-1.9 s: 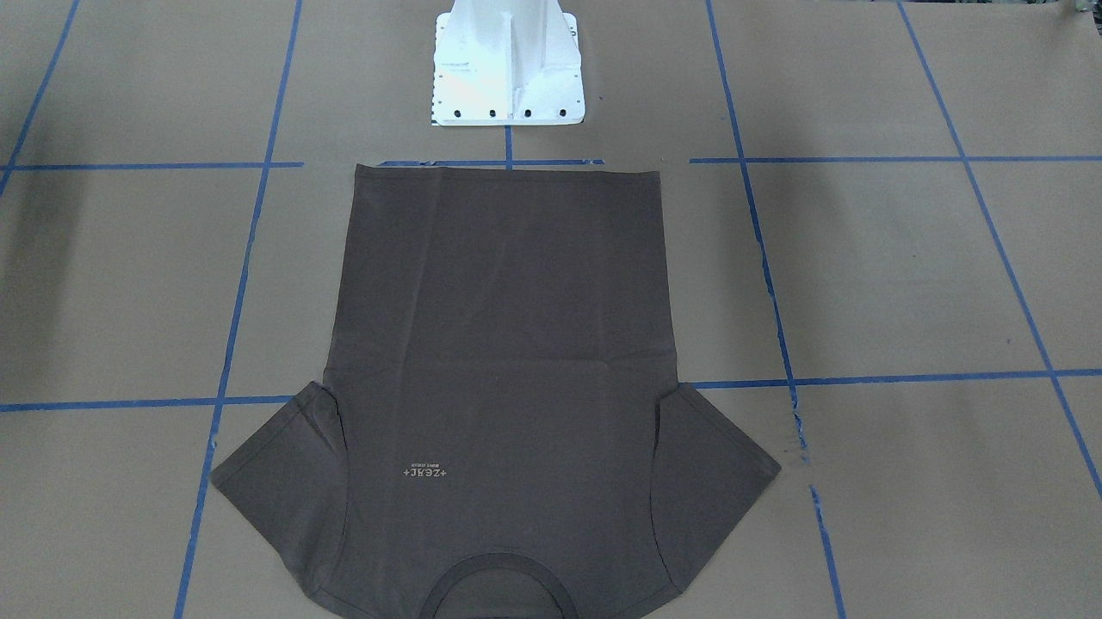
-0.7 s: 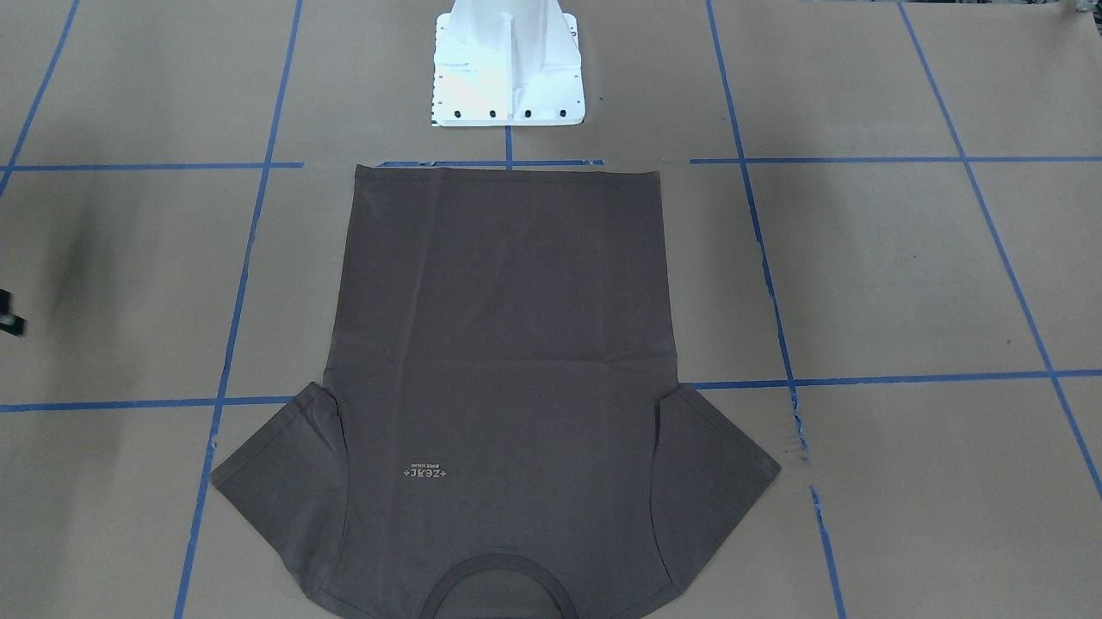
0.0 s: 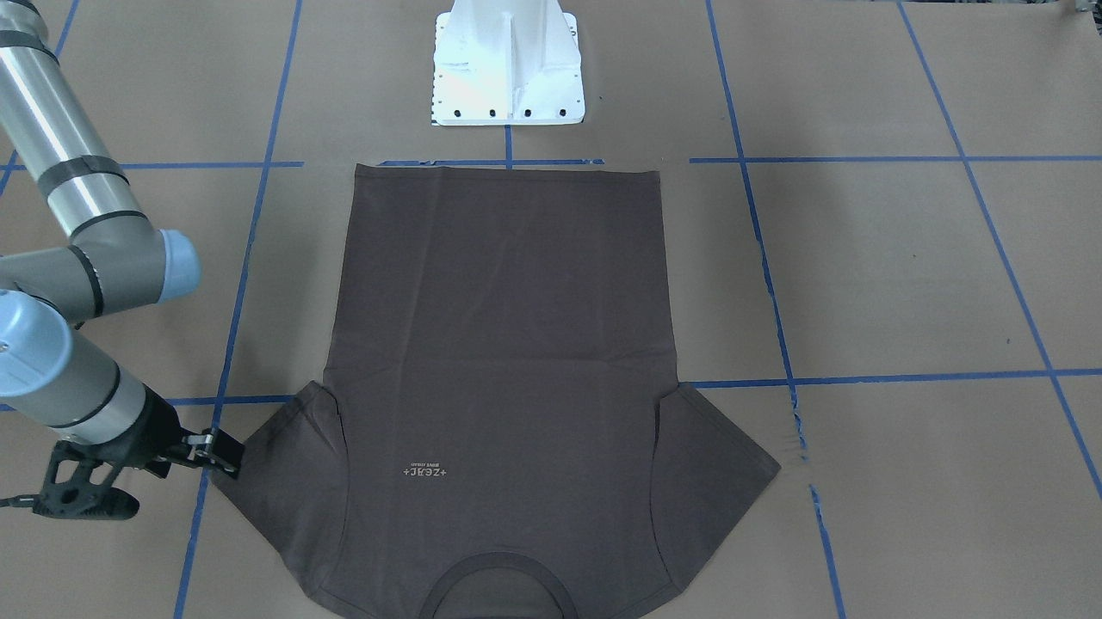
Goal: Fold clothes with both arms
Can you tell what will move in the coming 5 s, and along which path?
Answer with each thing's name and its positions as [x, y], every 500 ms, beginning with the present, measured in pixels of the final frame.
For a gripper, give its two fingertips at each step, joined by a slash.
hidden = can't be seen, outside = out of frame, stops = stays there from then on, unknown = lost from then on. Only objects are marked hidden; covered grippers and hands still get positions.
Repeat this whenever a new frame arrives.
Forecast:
robot's right gripper: [231, 472]/[166, 471] [242, 485]/[183, 481] [238, 485]/[198, 481] [222, 482]/[222, 482] [227, 481]/[226, 481] [240, 483]/[200, 478] [236, 483]/[199, 478] [225, 482]/[212, 481] [246, 484]/[244, 484] [356, 466]/[354, 466] [399, 463]/[398, 463]

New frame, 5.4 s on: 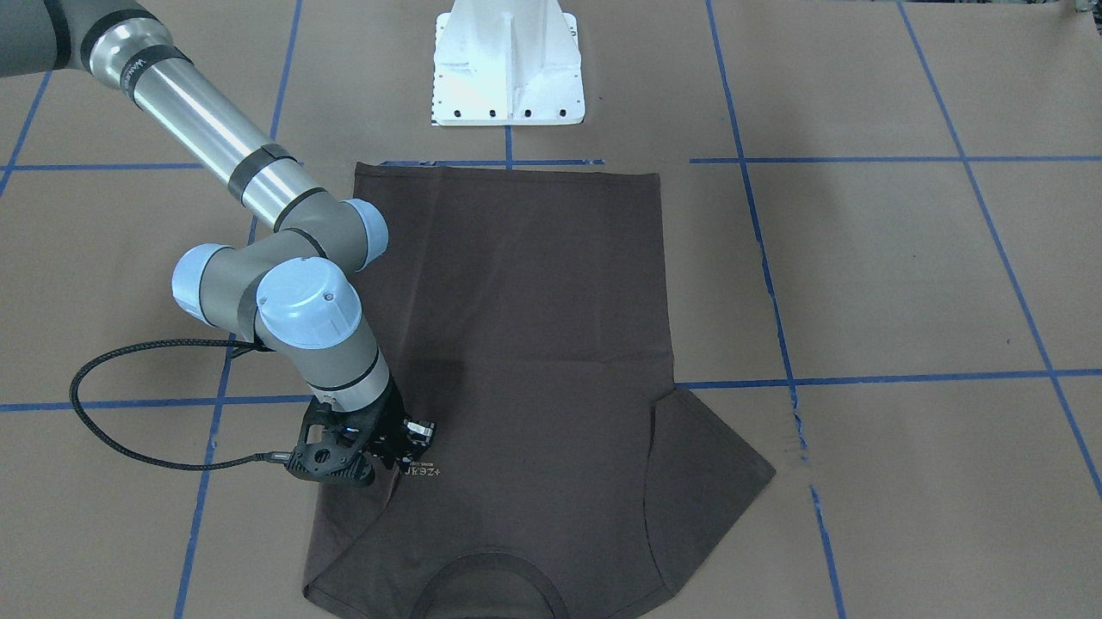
robot's left gripper: outside outside/[1043, 237] [916, 335]/[857, 326] [824, 428]/[771, 435] [786, 467]/[744, 475] [784, 476]/[751, 483] [765, 478]/[754, 480] [732, 483]/[731, 483] [658, 482]/[657, 482] [635, 484]/[633, 484] [620, 471]/[612, 474]
robot's right gripper: [404, 466]/[397, 465] [437, 434]/[384, 430] [414, 393]/[354, 390] [364, 344]/[306, 344] stops

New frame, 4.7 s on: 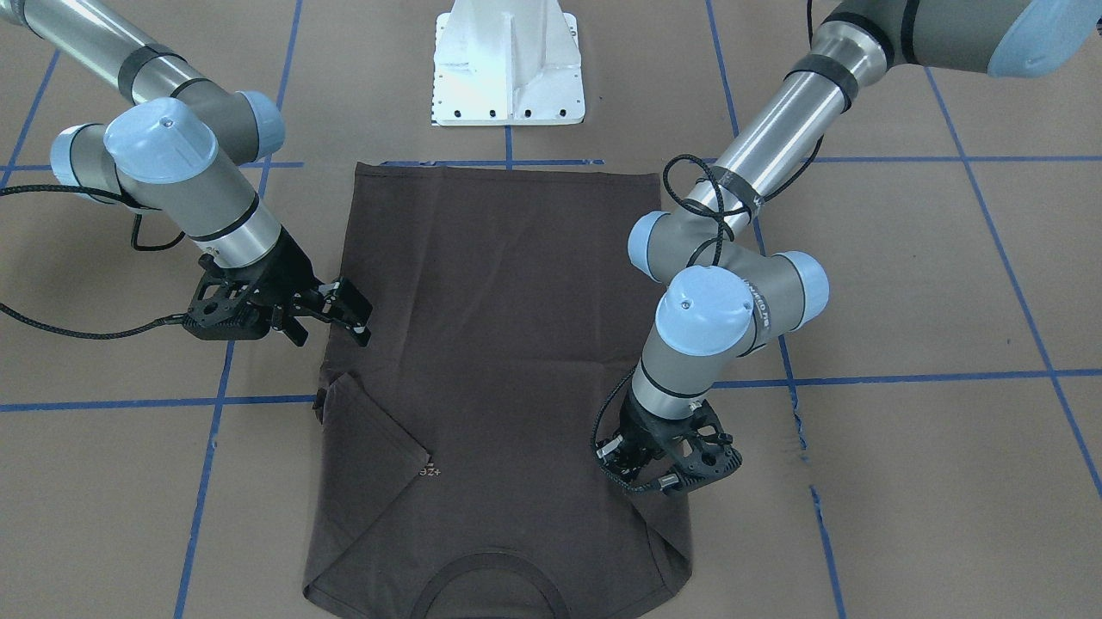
robot's left gripper: [626, 478]/[625, 479] [619, 460]/[591, 469] [615, 364]/[567, 371] [638, 311]/[592, 313] [639, 310]/[593, 312] [639, 311]/[594, 313] [641, 312]/[595, 314] [639, 298]/[593, 300] [631, 212]/[594, 215] [649, 188]/[618, 197] [667, 180]/[639, 190]
robot's right gripper: [365, 342]/[307, 343] [370, 340]/[312, 340] [385, 267]/[332, 263] [390, 191]/[349, 178] [377, 175]/[346, 158] [376, 178]/[348, 162] [371, 177]/[355, 168] [364, 171]/[363, 170] [363, 161]/[362, 161] stops

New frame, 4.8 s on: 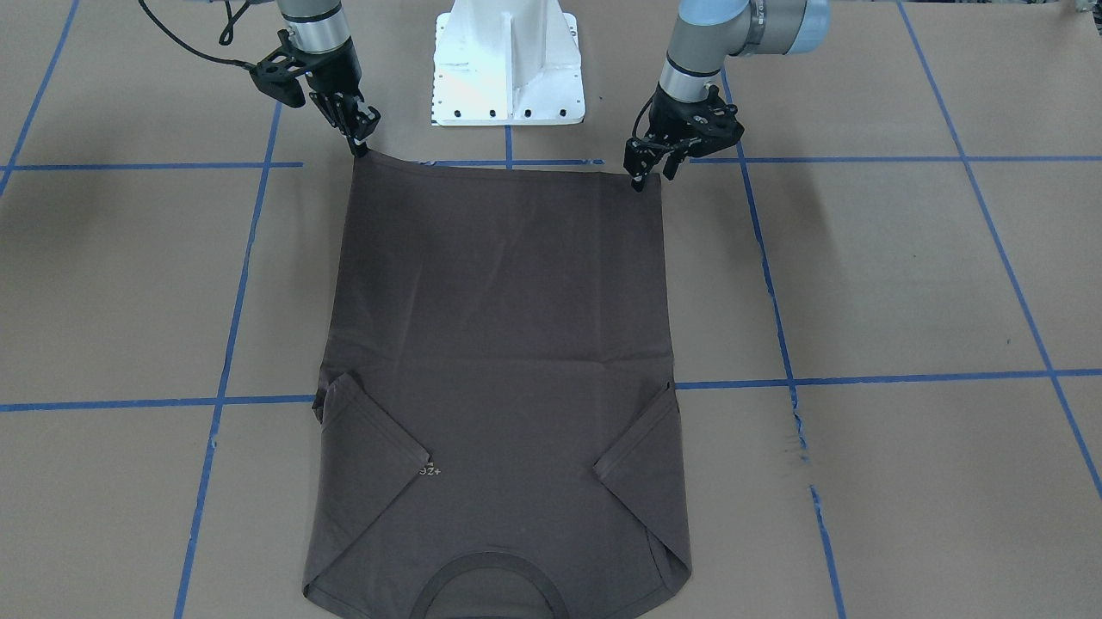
dark brown T-shirt: [499, 402] [499, 402] [500, 377] [501, 349] [502, 337] [503, 351] [509, 389] [511, 402] stops
robot's left gripper: [665, 181]/[636, 192] [665, 178]/[640, 188] [649, 177]/[648, 178] [627, 129]/[626, 129] [619, 89]/[619, 89] [635, 163]/[634, 163] [688, 298]/[687, 298] [706, 396]/[706, 396] [703, 432]/[702, 433] [705, 435]/[701, 437] [696, 414]/[675, 422]
robot's right gripper: [362, 157]/[361, 156] [362, 157]/[361, 157] [362, 157]/[361, 156] [352, 130]/[350, 129] [341, 99]/[340, 99] [342, 181]/[341, 181] [320, 332]/[318, 331] [318, 449]/[317, 449] [328, 479]/[327, 478] [345, 489]/[340, 486] [352, 433]/[329, 418]

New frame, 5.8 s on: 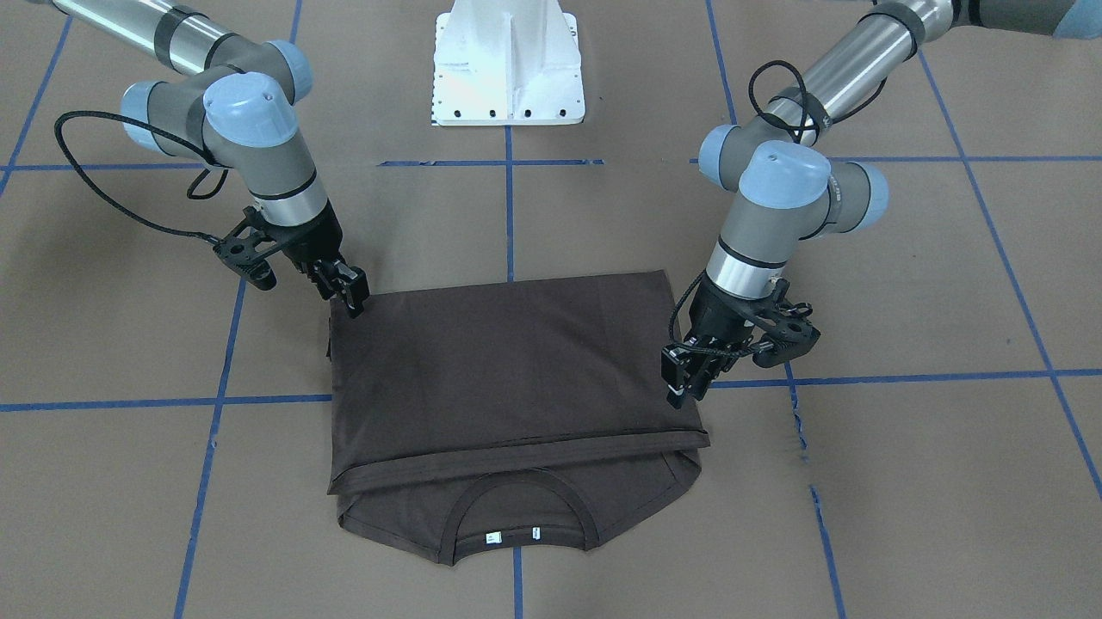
dark brown T-shirt: [511, 409] [511, 409] [511, 409] [505, 400] [493, 384] [476, 352] [456, 310] [436, 269] stops
robot's left gripper: [694, 400]/[673, 408] [692, 400]/[672, 407] [691, 399]/[671, 407] [691, 398]/[670, 405] [689, 394]/[668, 401] [672, 365]/[651, 370] [645, 273]/[625, 275] [624, 226]/[603, 231] [617, 228]/[595, 236] [621, 236]/[600, 244] [623, 239]/[608, 245]
robot's right gripper: [357, 316]/[332, 299] [354, 312]/[330, 295] [345, 311]/[325, 297] [339, 302]/[339, 302] [333, 269]/[333, 268] [351, 137]/[351, 137] [371, 69]/[356, 64] [390, 96]/[347, 81] [382, 118]/[340, 101] stops

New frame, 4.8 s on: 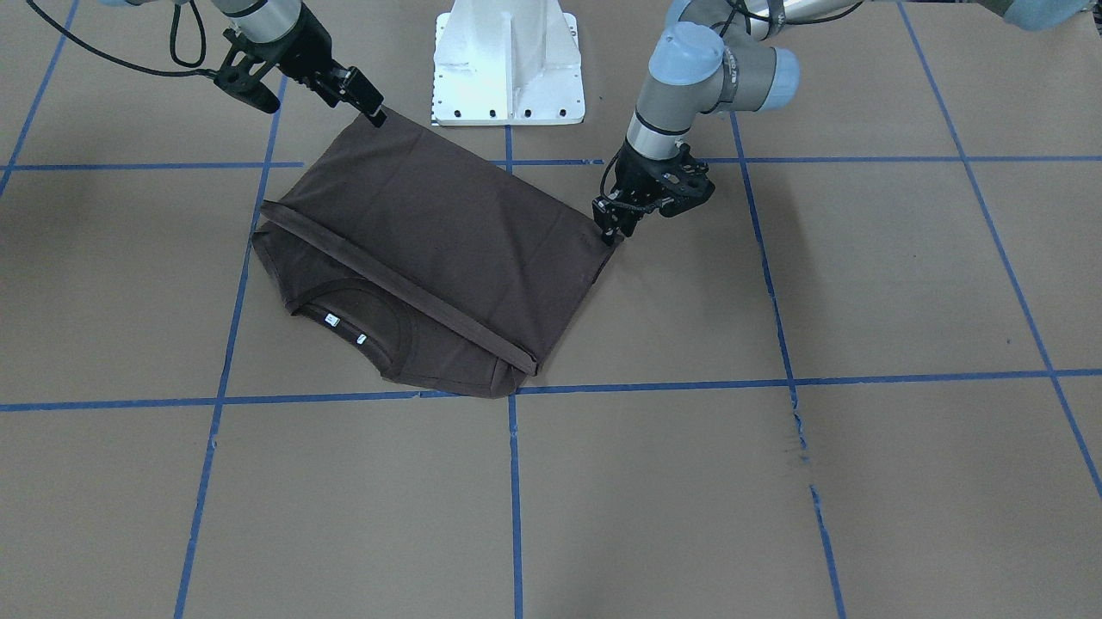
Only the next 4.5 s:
dark brown T-shirt: [432, 261] [438, 264] [446, 269] [493, 298] [536, 326] [548, 346] [560, 366] stops
robot's left gripper: [623, 238]/[604, 245] [619, 241]/[618, 242] [636, 255]/[636, 256] [691, 334]/[691, 335] [714, 483]/[713, 483] [711, 476]/[692, 482] [736, 374]/[711, 377] [744, 363]/[719, 366] [746, 364]/[721, 367] [752, 367]/[728, 370]
robot's right gripper: [382, 124]/[340, 106] [385, 122]/[343, 105] [387, 120]/[345, 103] [382, 125]/[340, 108] [375, 142]/[335, 125] [437, 204]/[395, 188] [504, 250]/[450, 245] [534, 244]/[477, 250] [521, 229]/[466, 236] [476, 220]/[422, 227]

